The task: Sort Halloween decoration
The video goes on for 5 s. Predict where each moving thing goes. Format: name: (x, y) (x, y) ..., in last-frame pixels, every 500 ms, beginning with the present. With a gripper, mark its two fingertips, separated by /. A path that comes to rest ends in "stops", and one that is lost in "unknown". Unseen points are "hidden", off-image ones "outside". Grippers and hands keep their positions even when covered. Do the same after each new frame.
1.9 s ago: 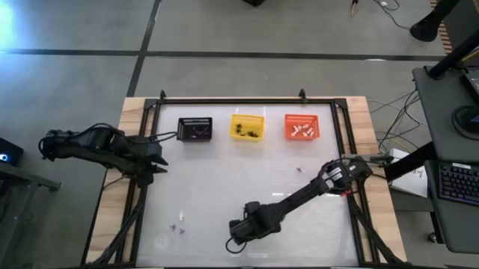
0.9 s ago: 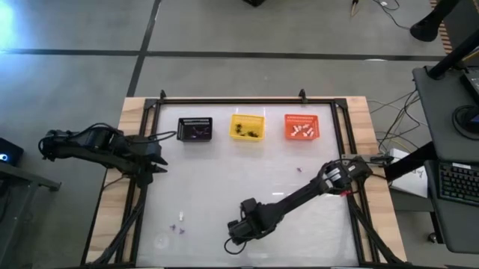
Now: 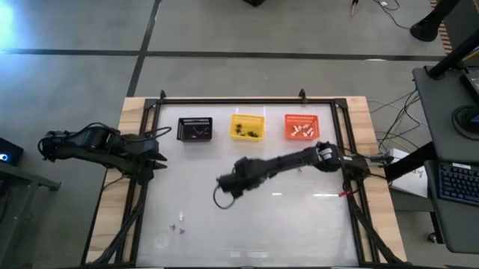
robot's left gripper: (167, 161)/(167, 166) (160, 157)/(160, 162) (157, 154)/(157, 159) (155, 153)/(156, 158) (154, 153)/(155, 158) (154, 153)/(155, 158) (155, 148)/(156, 152) (159, 147)/(161, 152) (166, 159)/(168, 163) (171, 173)/(174, 176) (169, 194)/(172, 198)
robot's right gripper: (253, 181)/(253, 181) (258, 147)/(259, 146) (270, 126)/(270, 126) (277, 113)/(278, 113) (297, 119)/(297, 119) (295, 125)/(295, 125) (295, 128)/(299, 127) (293, 127)/(298, 124) (290, 116)/(294, 114) (288, 110)/(293, 107) (288, 111)/(293, 108)

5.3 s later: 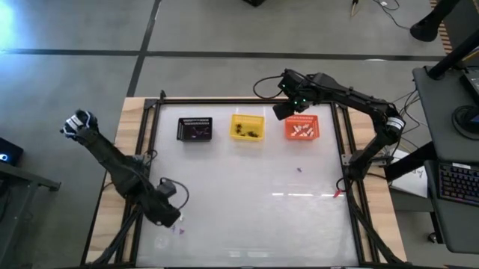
robot's left gripper: (168, 210)/(172, 213) (166, 222)/(170, 225) (170, 226)/(174, 229) (170, 225)/(175, 228) (173, 226)/(173, 226) (172, 227)/(172, 227) (172, 224)/(172, 224) (171, 216)/(171, 216) (180, 190)/(180, 190) (189, 155)/(189, 155) (188, 134)/(188, 134)
robot's right gripper: (287, 111)/(292, 109) (283, 116)/(289, 114) (280, 122)/(285, 120) stops

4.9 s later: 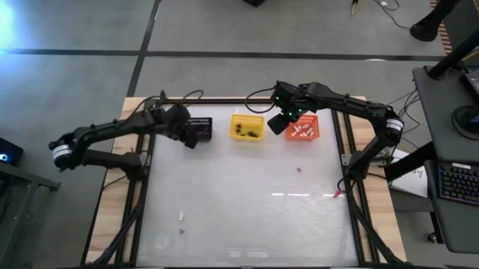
robot's left gripper: (189, 136)/(189, 136) (192, 130)/(192, 130) (189, 128)/(192, 131) (187, 136)/(190, 139) (184, 143)/(187, 146) (181, 143)/(183, 147) (180, 143)/(182, 148) (180, 144)/(182, 148) (177, 156)/(178, 160) (172, 181)/(172, 184) (170, 193)/(171, 197)
robot's right gripper: (279, 123)/(283, 120) (279, 123)/(282, 119) (279, 123)/(282, 119) (256, 134)/(257, 130) (227, 161)/(227, 157) (216, 179)/(217, 176) (211, 183)/(213, 180) (209, 192)/(211, 189) (209, 199)/(211, 196) (213, 201)/(215, 198) (217, 203)/(220, 200)

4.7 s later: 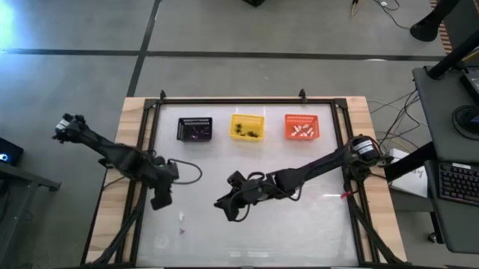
robot's left gripper: (170, 187)/(171, 191) (171, 199)/(173, 203) (176, 210)/(179, 213) (182, 220)/(185, 222) (180, 221)/(183, 223) (178, 220)/(181, 222) (178, 218)/(181, 220) (180, 217)/(180, 217) (179, 217)/(179, 217) (177, 219)/(177, 219) (178, 221)/(183, 222)
robot's right gripper: (215, 203)/(217, 200) (223, 201)/(225, 197) (238, 194)/(240, 190) (238, 197)/(239, 191) (246, 202)/(247, 197) stops

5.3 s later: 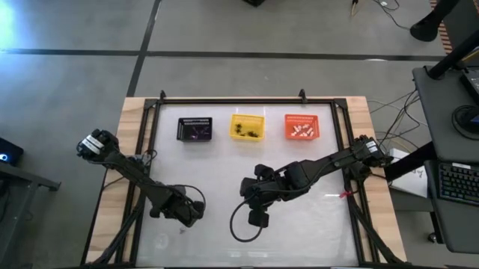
robot's left gripper: (179, 215)/(185, 215) (176, 212)/(181, 212) (177, 213)/(178, 214) (186, 209)/(186, 209) (199, 190)/(199, 190) (215, 174)/(215, 174) (219, 169)/(219, 169) (220, 169)/(220, 169) (219, 170)/(219, 170) (219, 170)/(219, 170) (220, 165)/(219, 170)
robot's right gripper: (247, 202)/(248, 196) (249, 202)/(250, 196) (250, 202)/(251, 196) (246, 197)/(247, 192) (241, 187)/(244, 182) (224, 184)/(225, 178) (220, 169)/(223, 163) (218, 168)/(220, 162) (219, 166)/(220, 164) stops

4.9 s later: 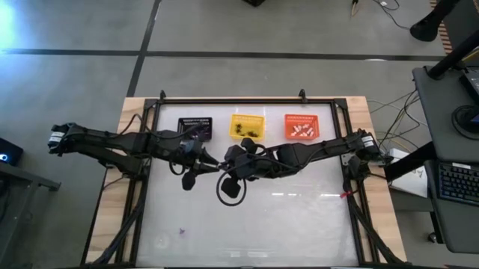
small white ghost decoration: (222, 166) (226, 163) hidden hidden hidden hidden hidden hidden hidden hidden (297, 129)
robot's left gripper: (220, 166)/(219, 170) (218, 166)/(217, 172) (215, 167)/(214, 173) (209, 160)/(208, 167) (200, 153)/(201, 159) (197, 151)/(197, 157) (196, 148)/(198, 154) (192, 141)/(194, 146) (188, 140)/(190, 146) (183, 141)/(185, 147) (182, 141)/(184, 147)
robot's right gripper: (221, 163)/(221, 163) (227, 162)/(227, 162) (255, 152)/(255, 152) (280, 127)/(280, 127) (295, 119)/(295, 119) (299, 128)/(299, 128) (297, 130)/(300, 127) (299, 128)/(303, 124) (299, 145)/(304, 142) (295, 164)/(299, 161) (296, 172)/(301, 169)

